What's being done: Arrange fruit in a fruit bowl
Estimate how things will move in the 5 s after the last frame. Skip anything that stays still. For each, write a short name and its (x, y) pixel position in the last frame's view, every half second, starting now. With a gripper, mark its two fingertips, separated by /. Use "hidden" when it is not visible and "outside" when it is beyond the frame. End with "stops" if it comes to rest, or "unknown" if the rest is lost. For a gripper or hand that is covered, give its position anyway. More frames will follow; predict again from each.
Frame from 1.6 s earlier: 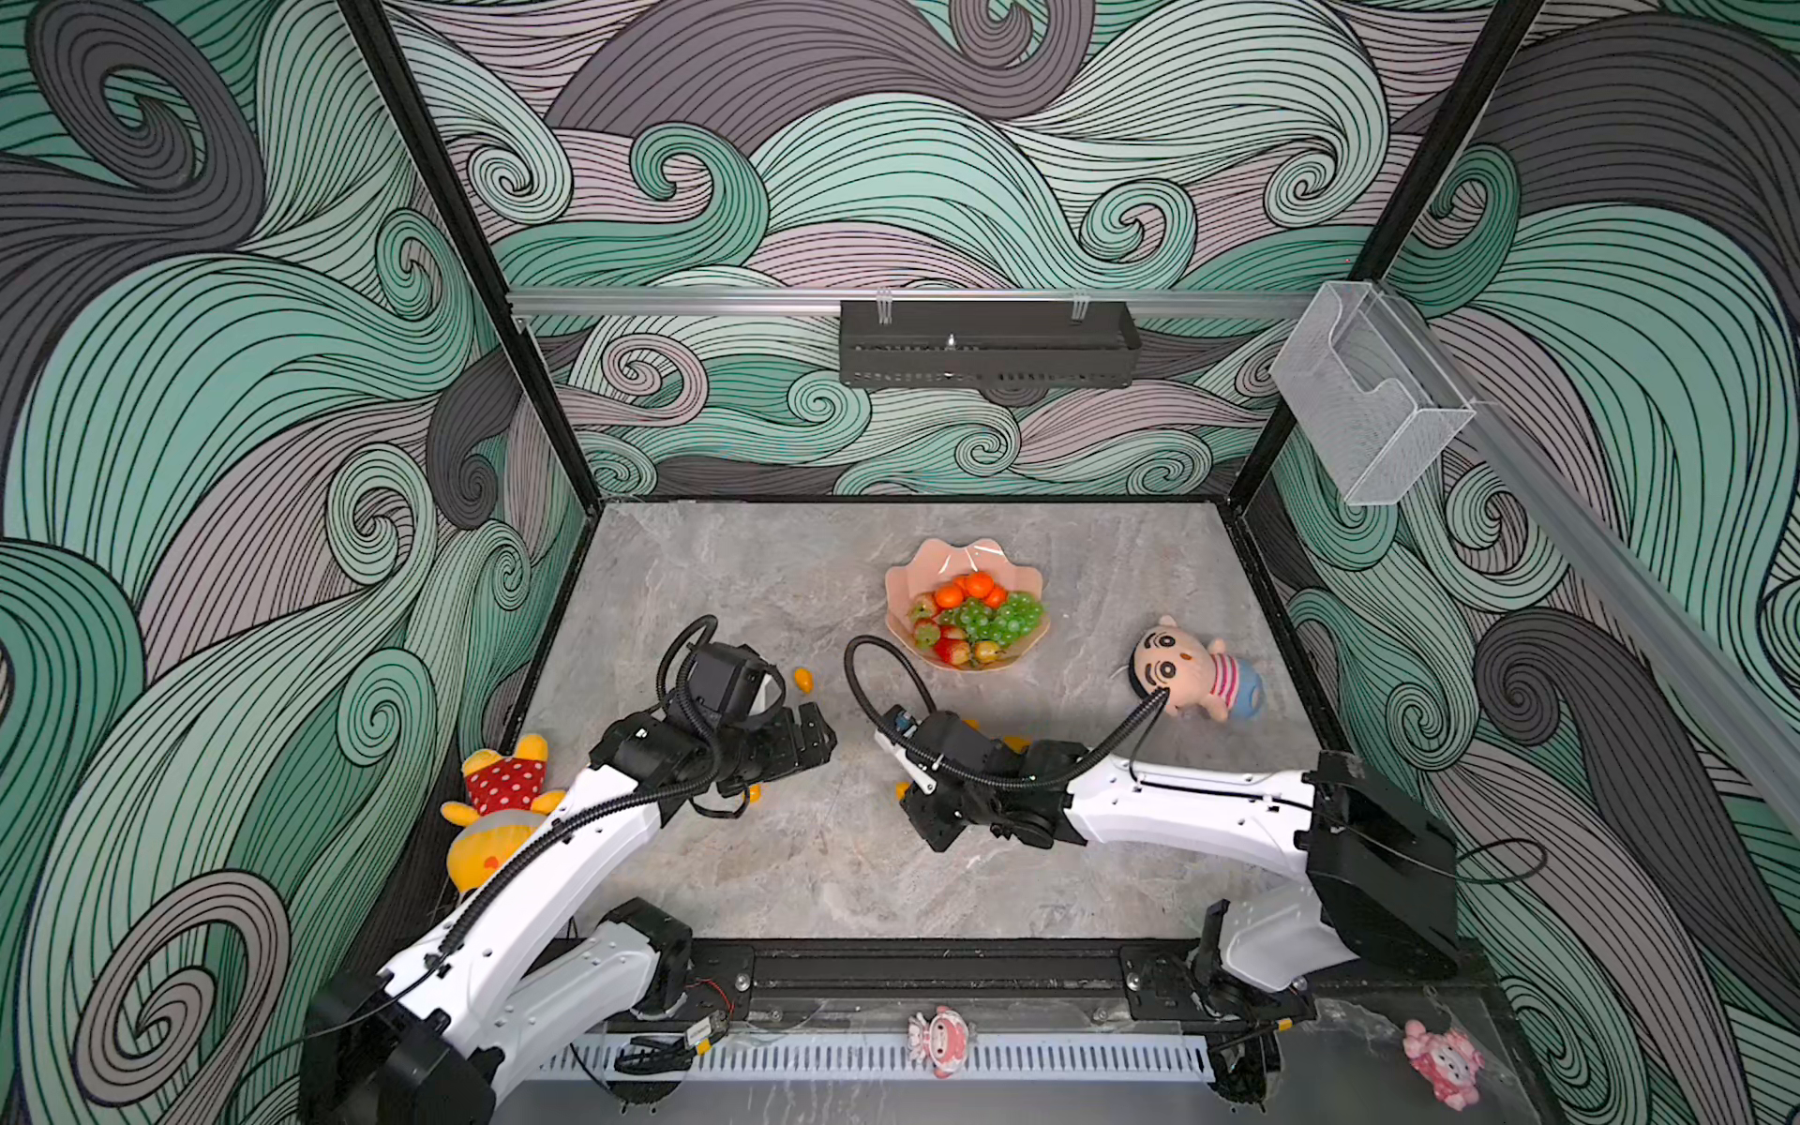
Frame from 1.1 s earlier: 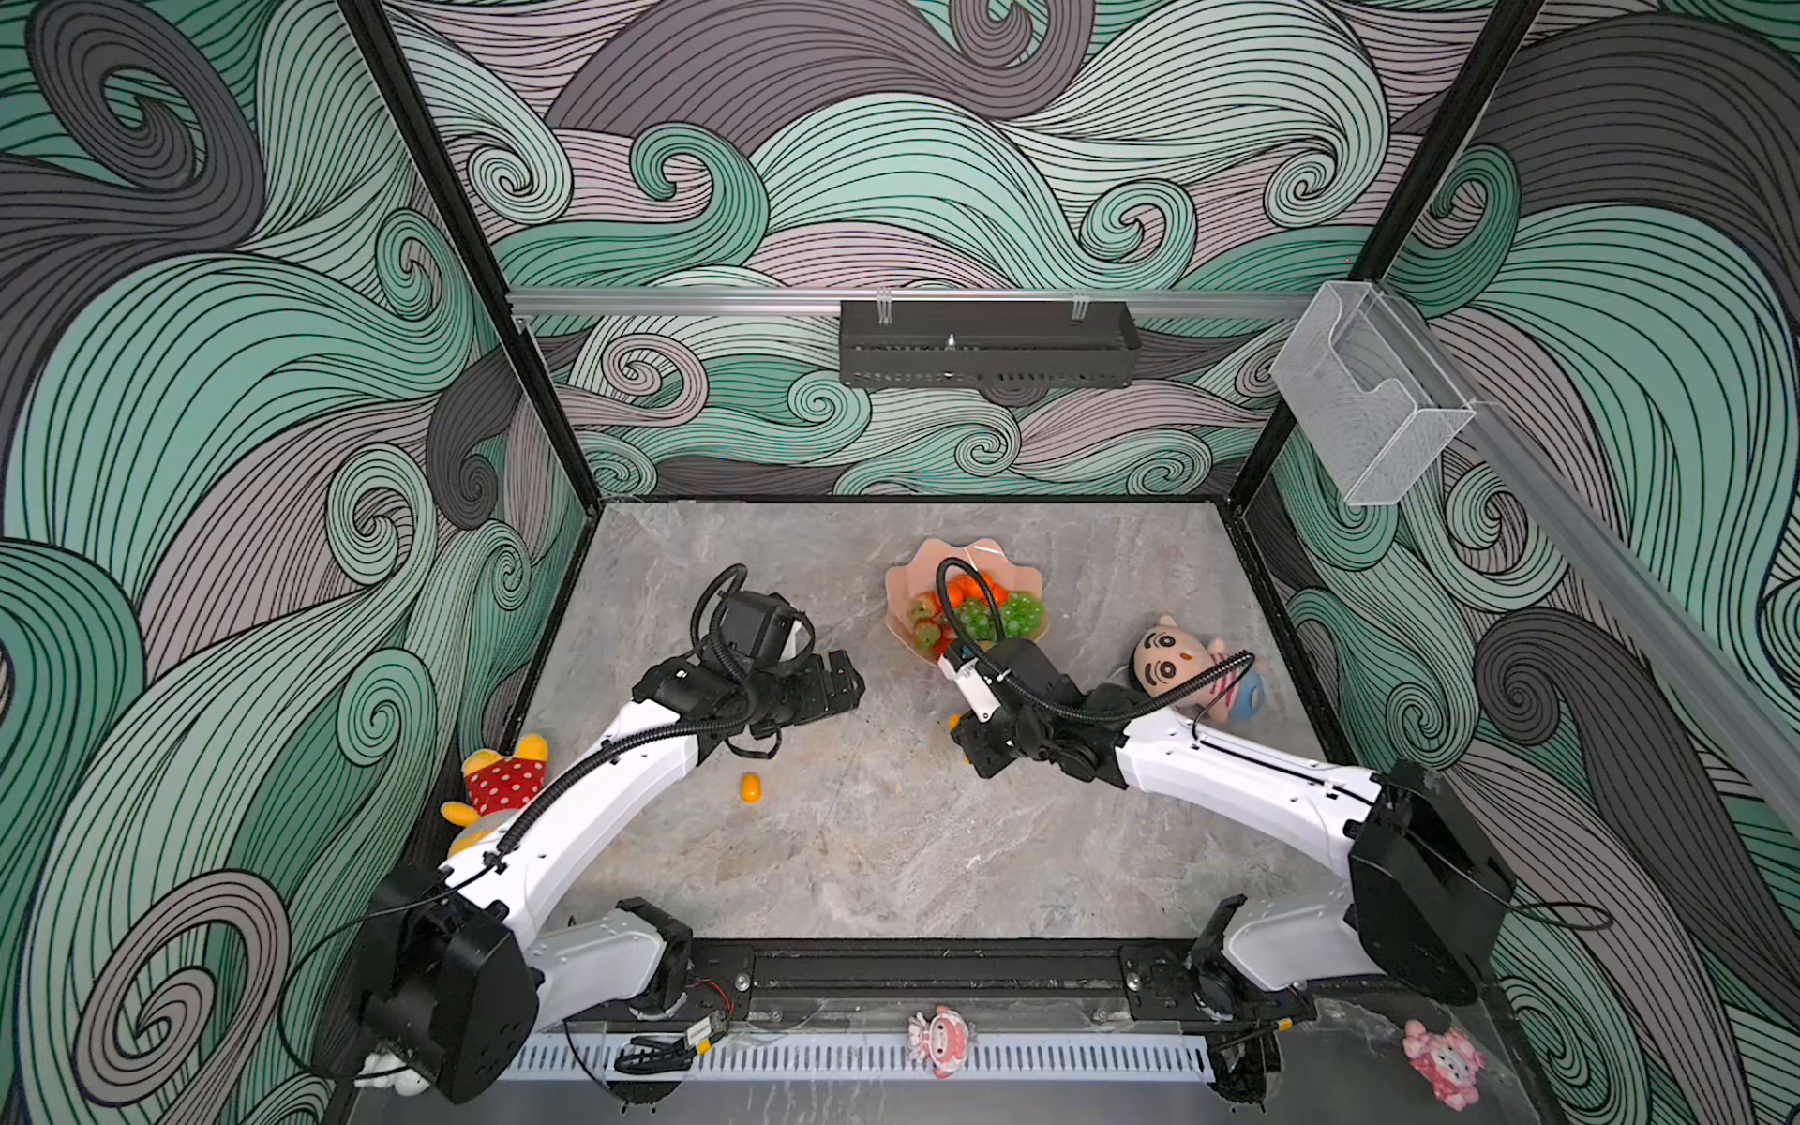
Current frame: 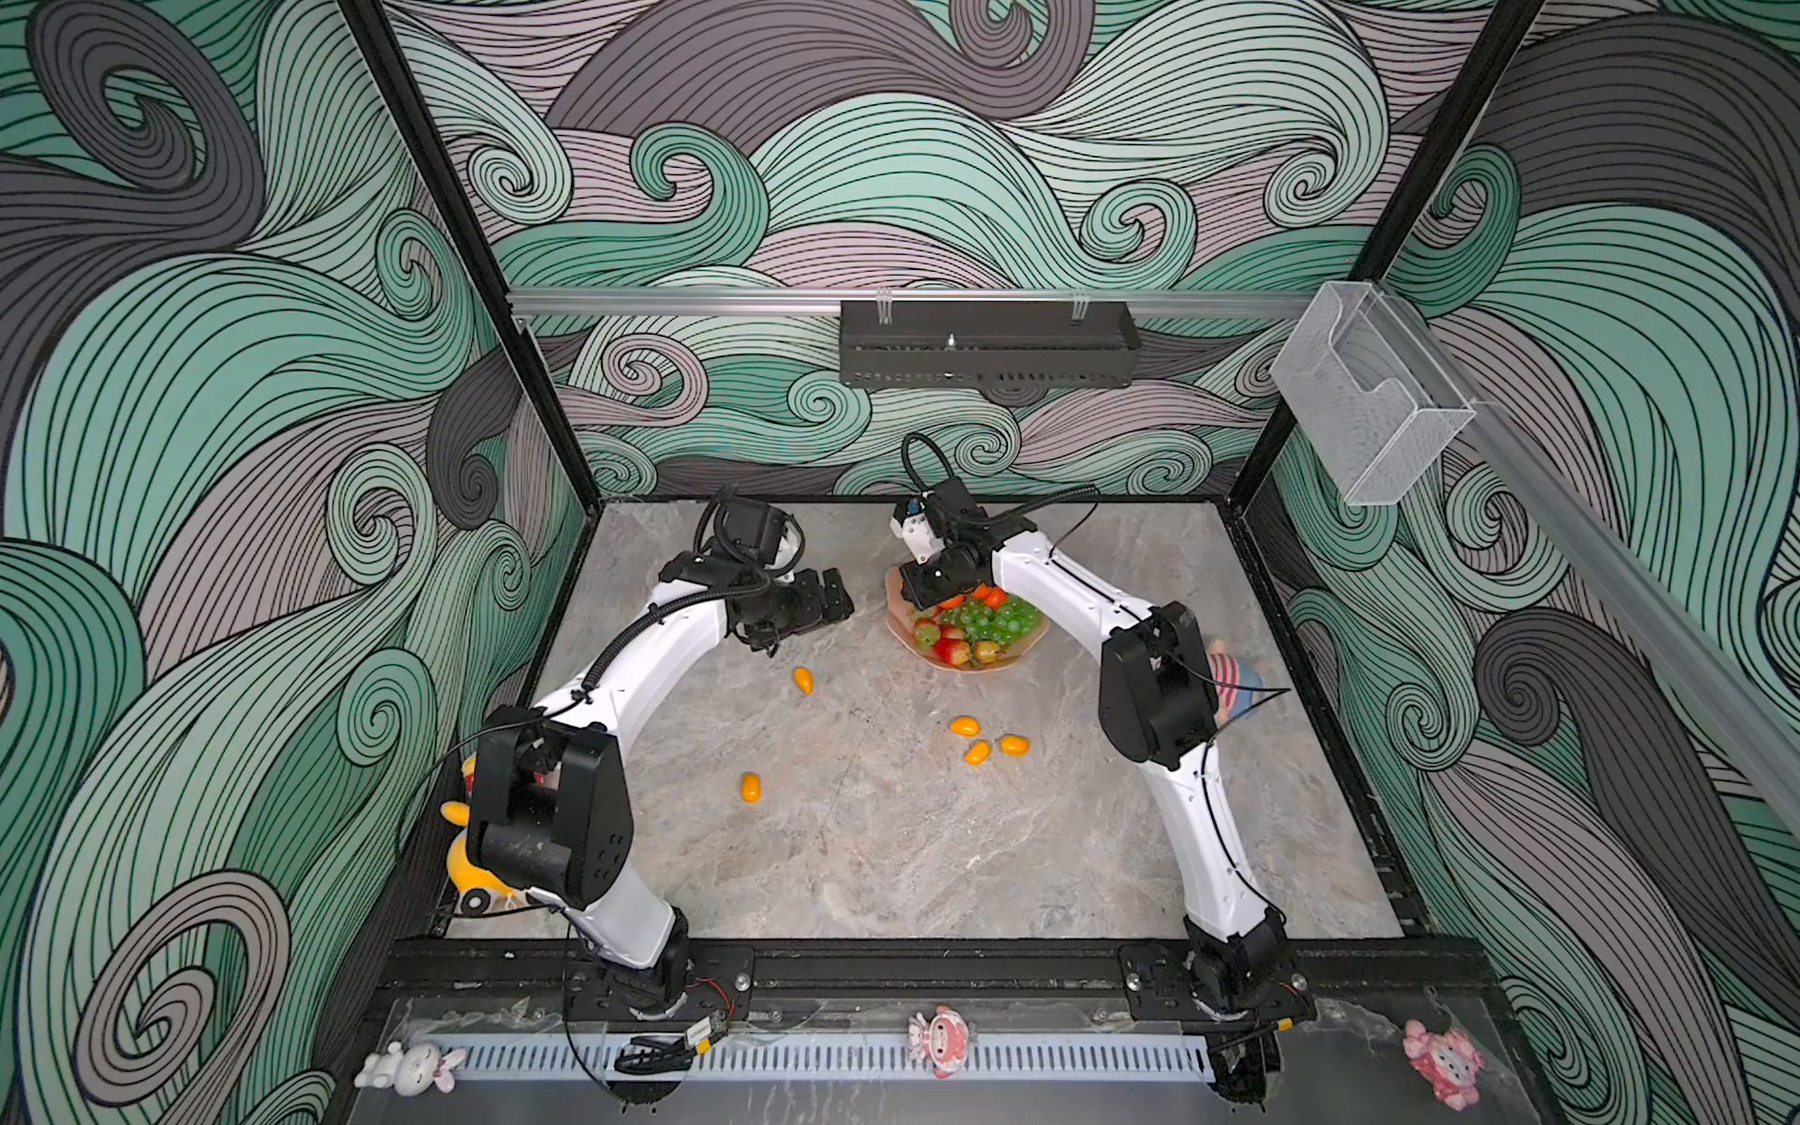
small orange kumquat: hidden hidden hidden (914, 559) (920, 577) (916, 582) (913, 587) (911, 594) (910, 604) (909, 613) (908, 619)
robot's left gripper: (795, 629)/(854, 608) (799, 636)/(857, 615) (794, 631)/(852, 610) (790, 638)/(848, 617) (812, 609)/(867, 587) (836, 602)/(885, 578) (857, 595)/(901, 569) (870, 601)/(913, 574) (870, 612)/(913, 585) (841, 588)/(891, 563) (814, 654)/(876, 643)
robot's right gripper: (907, 593)/(915, 590) (907, 596)/(920, 592) (895, 574)/(947, 552) (911, 554)/(966, 530) (915, 575)/(958, 551) (914, 585)/(944, 566) (908, 589)/(935, 564) (906, 590)/(932, 565) (907, 591)/(933, 567) (928, 568)/(975, 531) (994, 613)/(1059, 586)

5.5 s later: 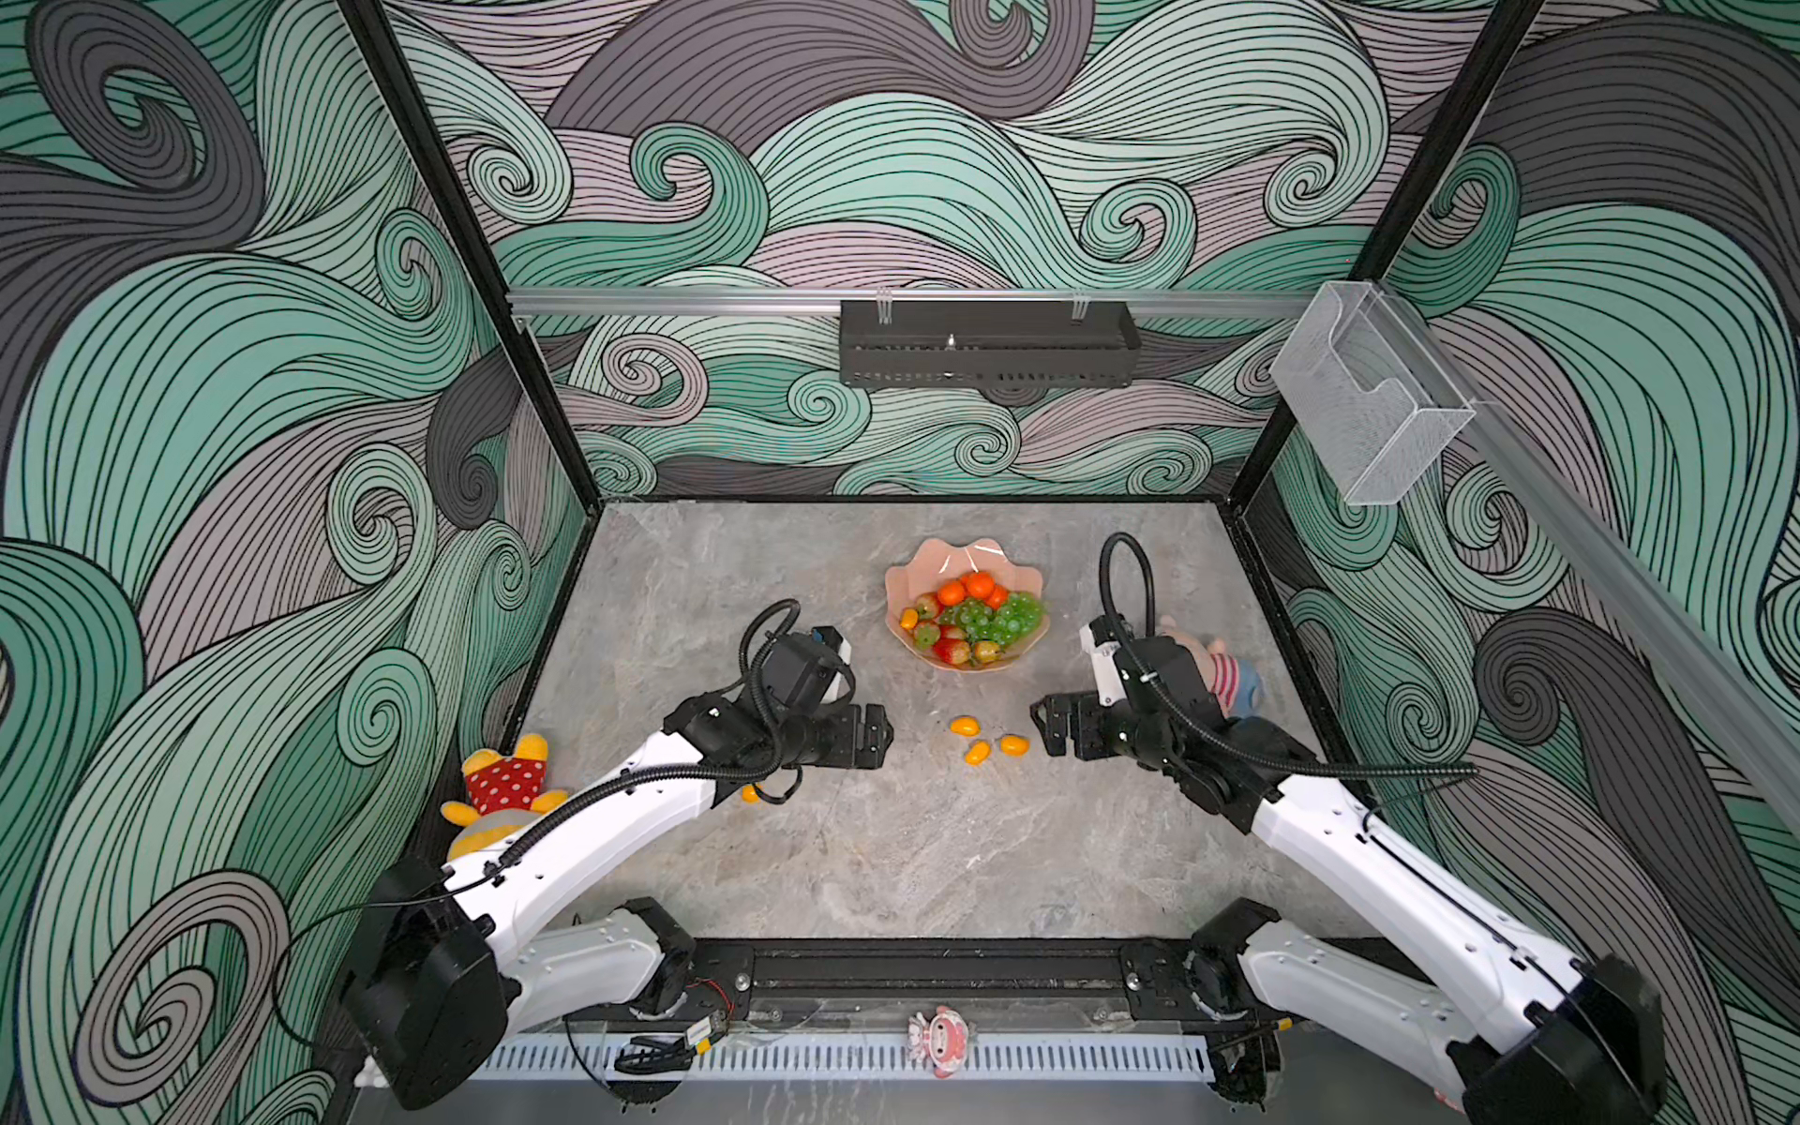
small orange kumquat: (1012, 745) (1012, 745) (1012, 745) hidden hidden hidden hidden hidden hidden hidden (933, 586)
robot's left gripper: (829, 734)/(893, 736) (860, 750)/(923, 755) (895, 745)/(956, 752) (899, 748)/(959, 754) (899, 752)/(959, 758) (899, 752)/(959, 758) (898, 753)/(958, 758) (880, 751)/(943, 756) (848, 697)/(919, 702) (839, 624)/(903, 616) (837, 632)/(896, 618)
robot's right gripper: (1032, 711)/(1099, 703) (1026, 743)/(1075, 734) (1001, 747)/(1037, 735) (990, 745)/(1020, 733) (992, 750)/(1016, 741) (1000, 756)/(1020, 749) (1000, 755)/(1015, 750) (1011, 759)/(1022, 756) (1003, 694)/(1013, 691) (955, 599)/(964, 596) (923, 589)/(931, 587)

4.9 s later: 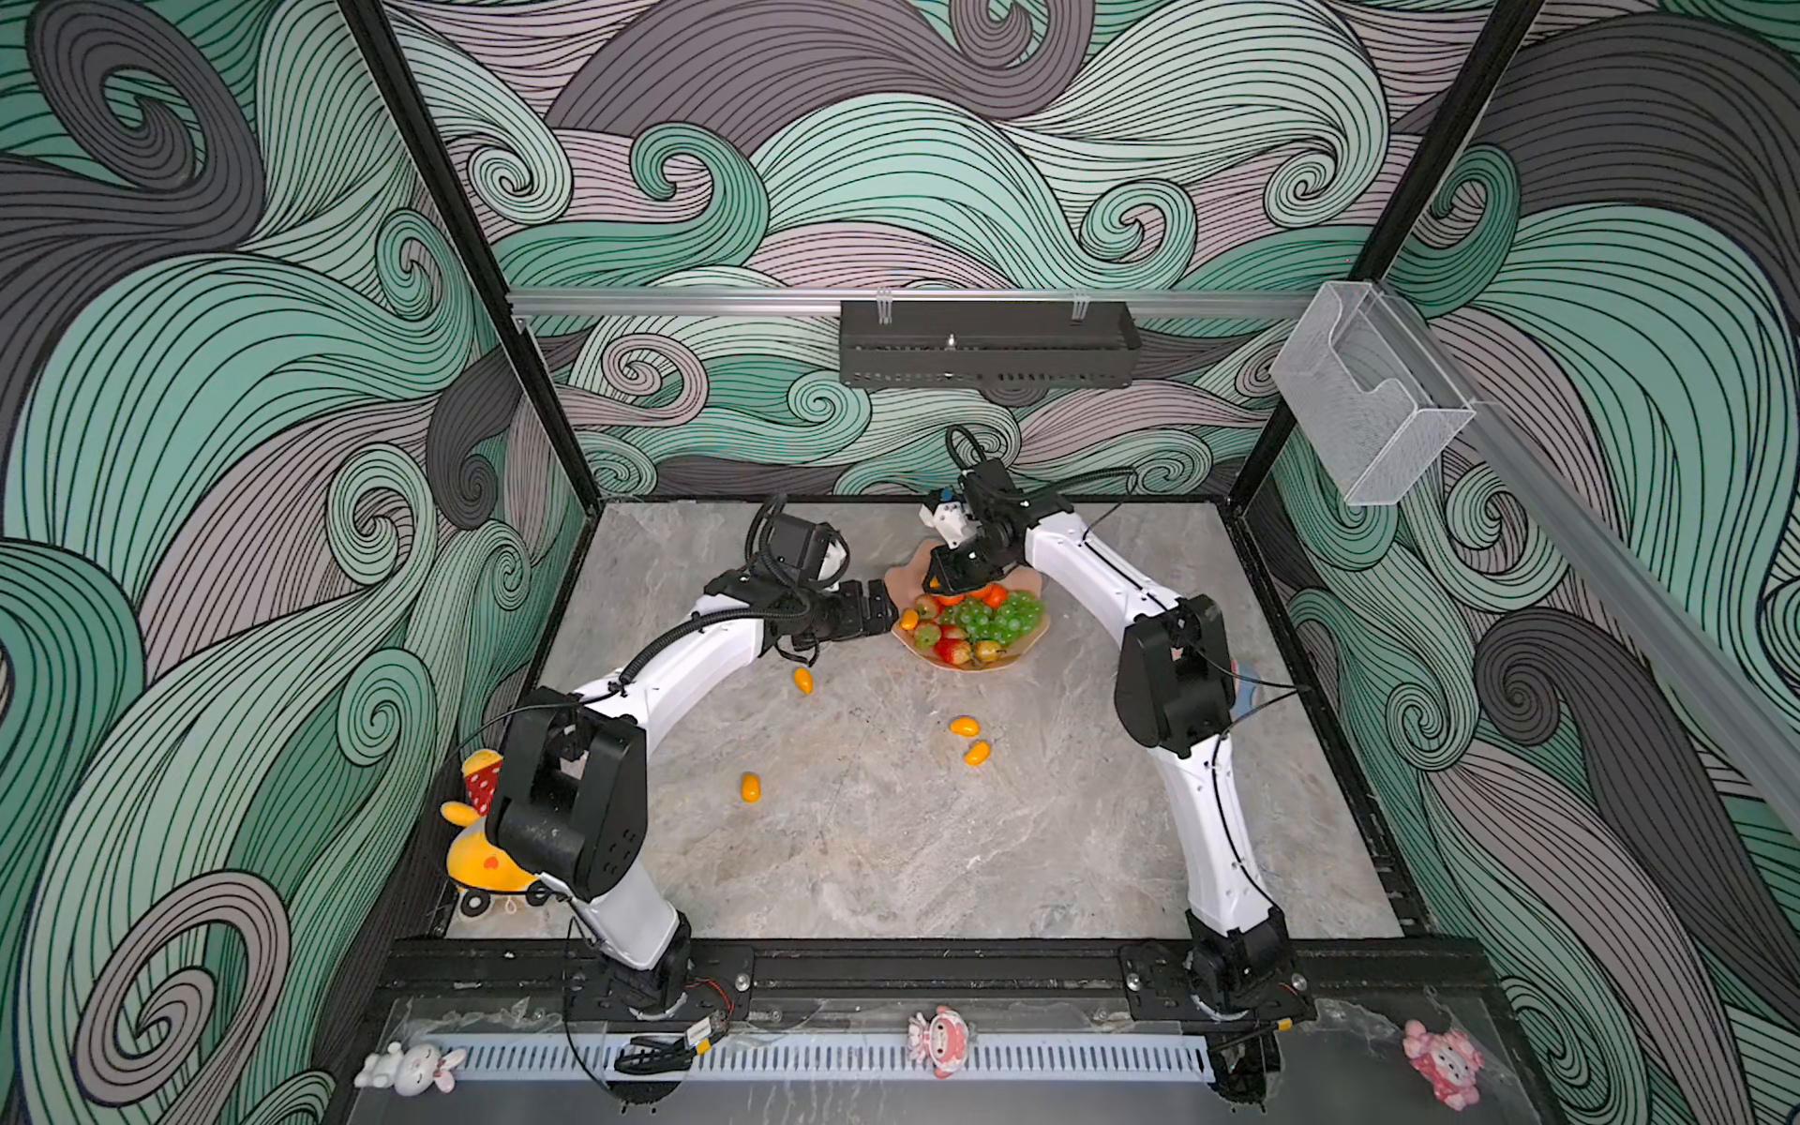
robot's left gripper: (839, 628)/(898, 615) (838, 639)/(896, 624) (836, 648)/(893, 633) (850, 633)/(905, 617) (871, 609)/(921, 589) (864, 608)/(913, 584) (849, 615)/(899, 590) (756, 659)/(820, 636) (697, 744)/(766, 710) (646, 771)/(701, 712) (629, 775)/(672, 707)
robot's right gripper: (926, 587)/(934, 585) (911, 597)/(927, 593) (912, 597)/(929, 592) (904, 567)/(929, 569) (902, 565)/(927, 574) (912, 571)/(935, 582) (922, 578)/(946, 587) (907, 688)/(936, 682) (825, 785)/(852, 758) (750, 793)/(775, 767) (736, 799)/(761, 780)

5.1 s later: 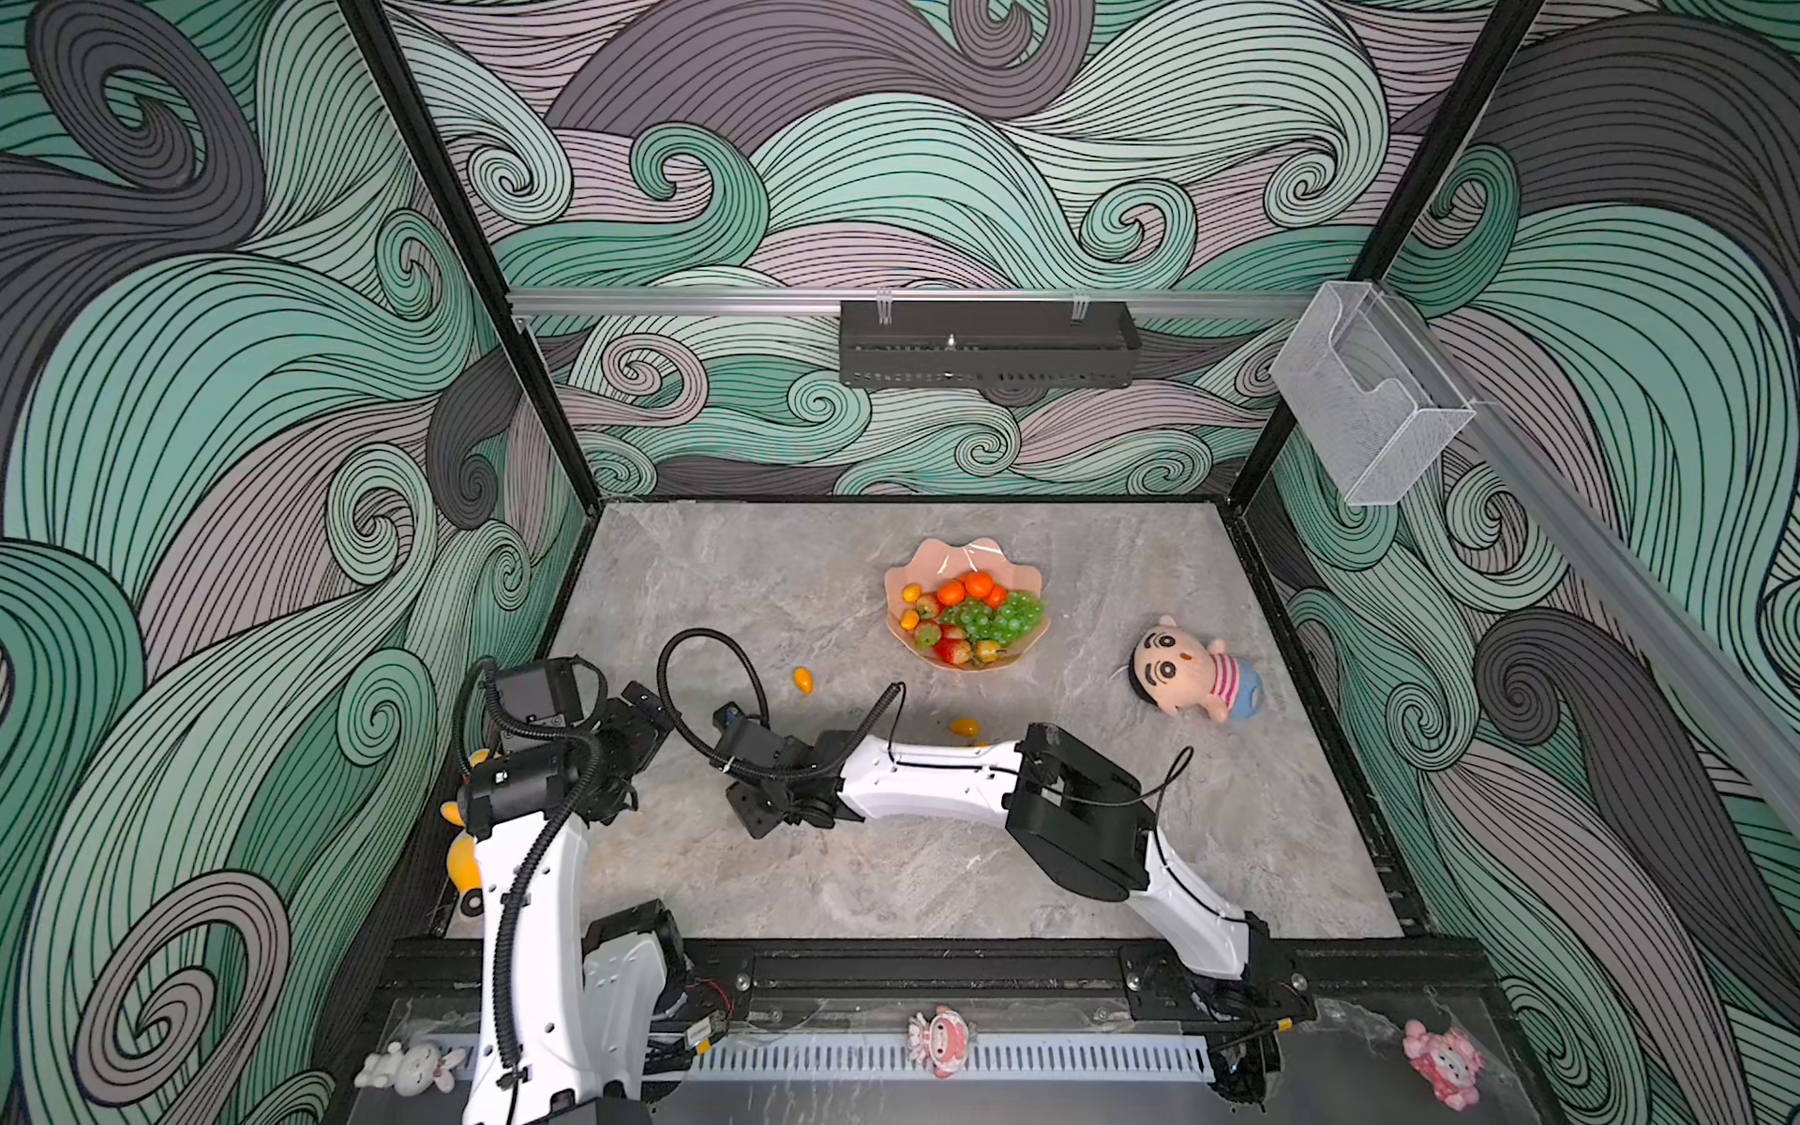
robot's left gripper: (630, 776)/(673, 708) (632, 778)/(675, 711) (631, 780)/(674, 713) (653, 778)/(694, 713) (717, 774)/(764, 725) (775, 750)/(830, 714) (827, 654)/(880, 629) (852, 614)/(903, 591) (852, 608)/(902, 584) (855, 587)/(899, 560) (869, 600)/(911, 574)
robot's right gripper: (740, 802)/(764, 782) (734, 797)/(759, 778) (744, 790)/(759, 778) (767, 799)/(779, 790) (826, 798)/(838, 790) (910, 724)/(922, 721) (940, 627)/(951, 624) (917, 598)/(928, 595) (906, 593)/(935, 583) stops

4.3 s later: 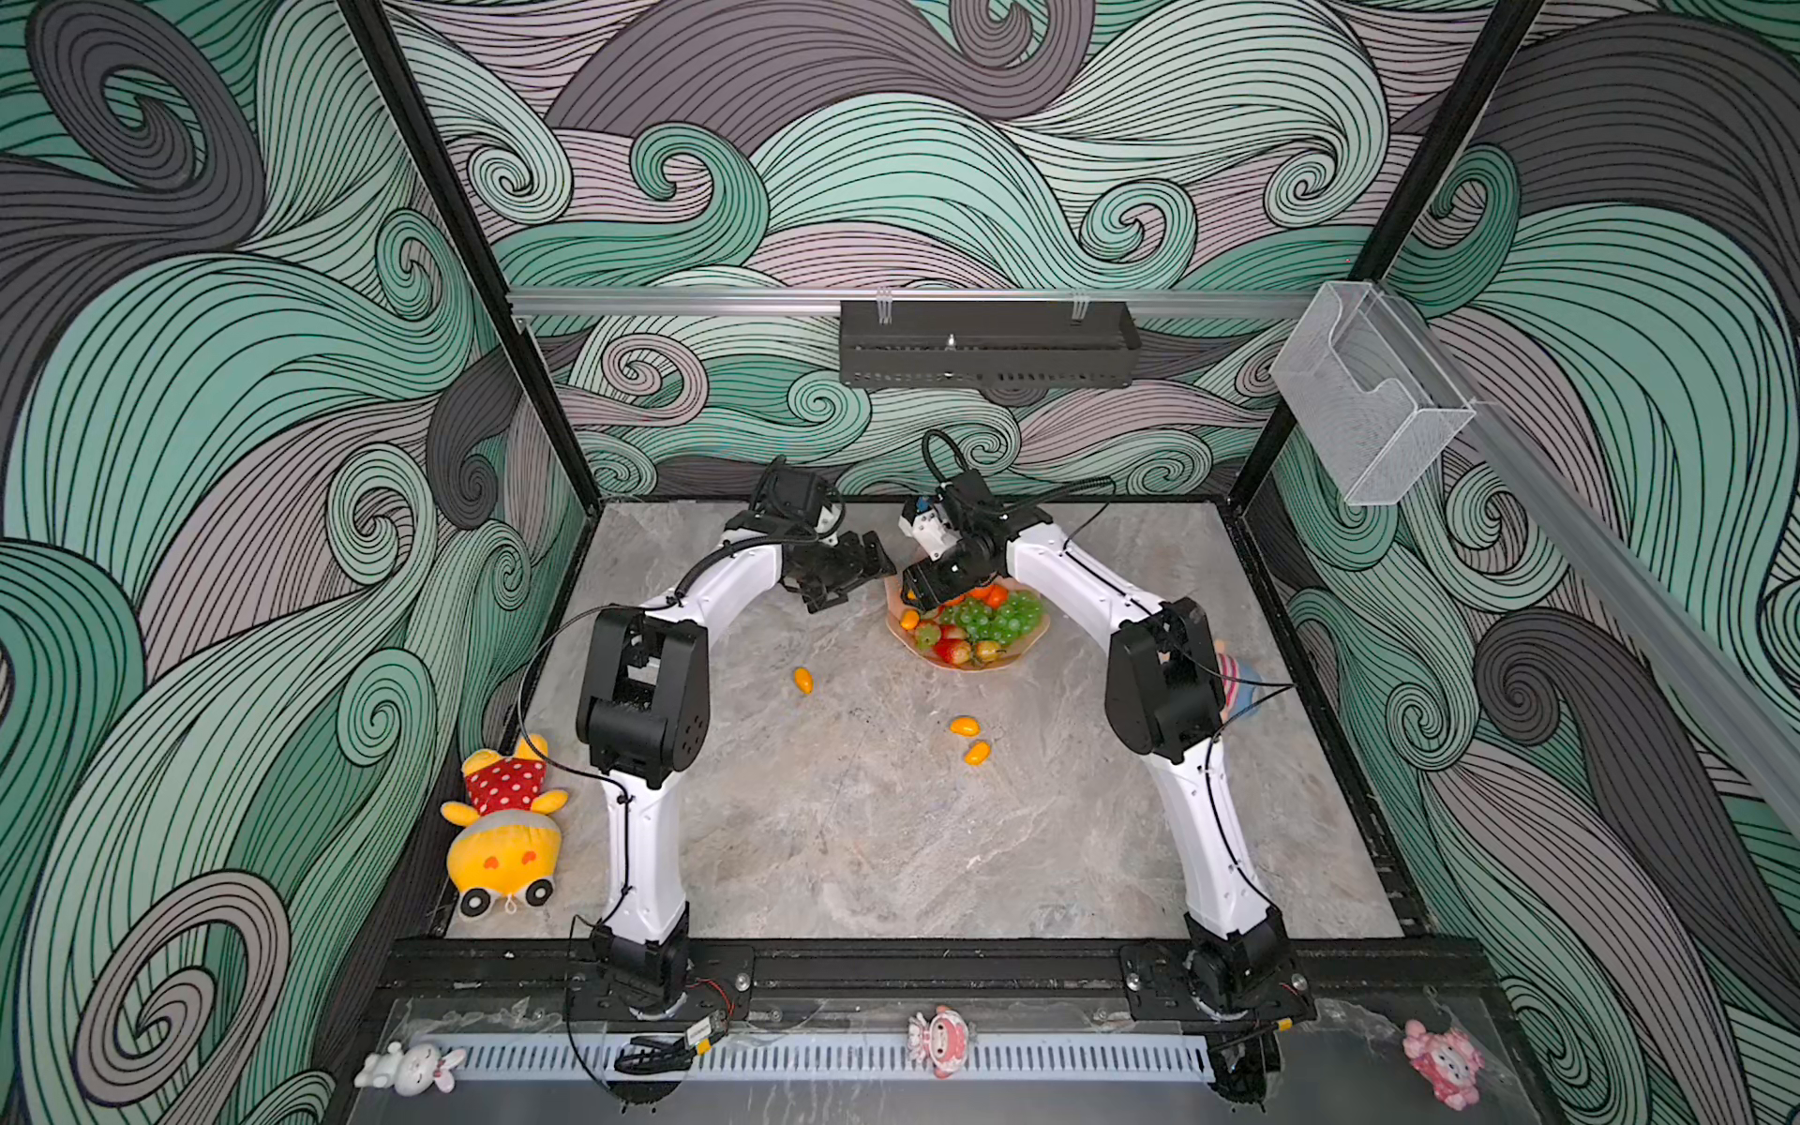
robot's left gripper: (848, 596)/(895, 570) (867, 597)/(908, 569) (870, 608)/(912, 583) (874, 597)/(915, 572) (841, 587)/(888, 558) (815, 706)/(874, 689) (818, 752)/(878, 745) stops
robot's right gripper: (904, 598)/(936, 581) (900, 597)/(930, 578) (901, 597)/(931, 578) (911, 574)/(941, 553) (951, 637)/(987, 621) (985, 704)/(1023, 699) (987, 723)/(1024, 723) (966, 744)/(1004, 741) (968, 751)/(1002, 749) stops

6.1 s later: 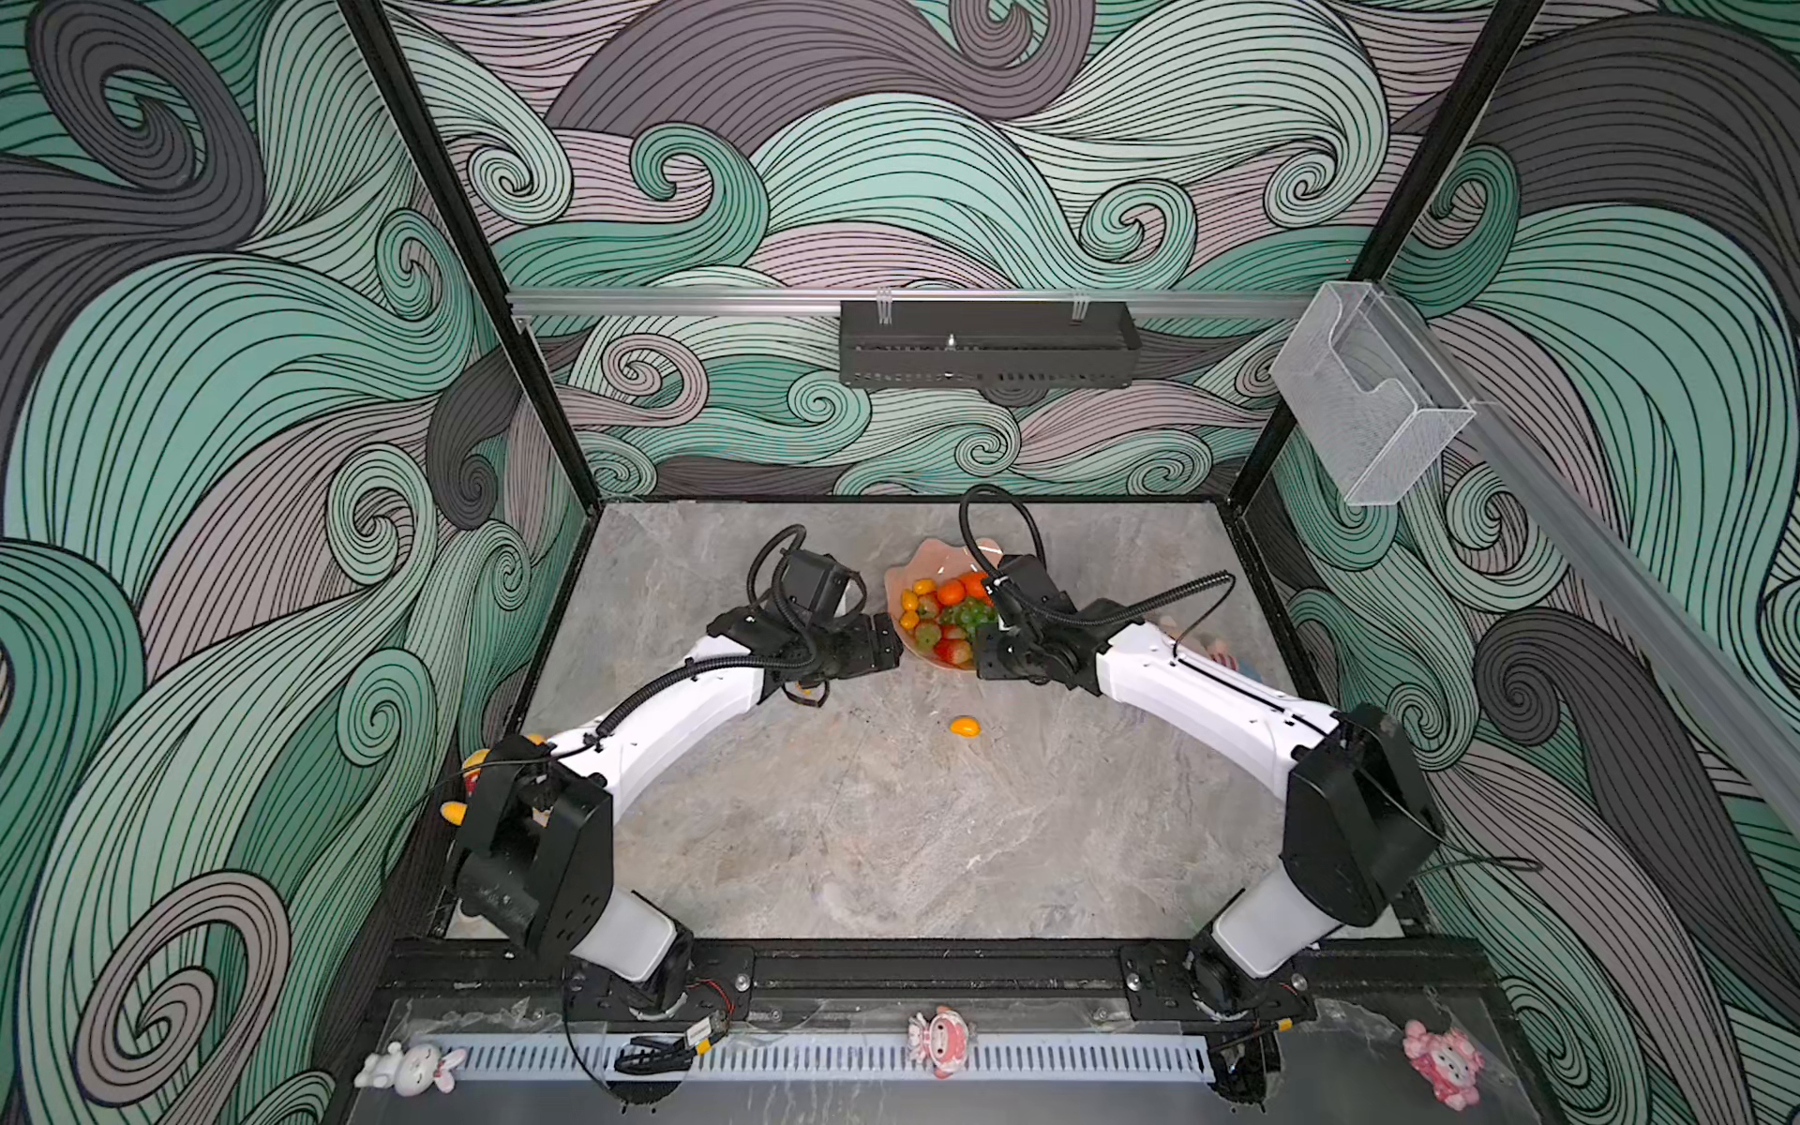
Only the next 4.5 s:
robot's left gripper: (841, 661)/(900, 646) (810, 611)/(862, 587) (811, 579)/(857, 552) (829, 579)/(871, 552) (849, 573)/(888, 546) (870, 596)/(906, 568) (877, 600)/(912, 573) (879, 605)/(916, 579) (830, 585)/(880, 565) (784, 681)/(824, 673)
robot's right gripper: (985, 653)/(999, 653) (955, 603)/(965, 602) (917, 578)/(934, 573) (901, 594)/(926, 578) (895, 595)/(916, 575) (894, 594)/(915, 573) (901, 586)/(922, 566) (907, 575)/(929, 553) (943, 606)/(971, 588) (951, 707)/(980, 692)

